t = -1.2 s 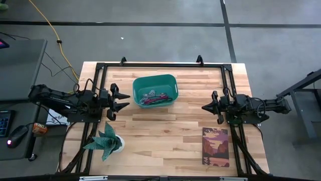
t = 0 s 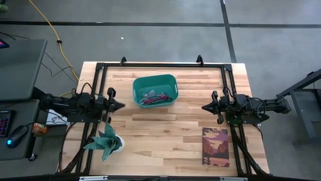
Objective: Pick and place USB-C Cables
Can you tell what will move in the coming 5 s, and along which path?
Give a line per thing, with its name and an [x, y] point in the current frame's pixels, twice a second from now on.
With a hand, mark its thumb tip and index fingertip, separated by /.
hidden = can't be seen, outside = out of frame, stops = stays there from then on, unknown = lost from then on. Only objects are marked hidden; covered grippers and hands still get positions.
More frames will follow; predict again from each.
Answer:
human hand: outside outside outside outside outside outside [1, 150]/[8, 145] [7, 135]/[18, 126] stops

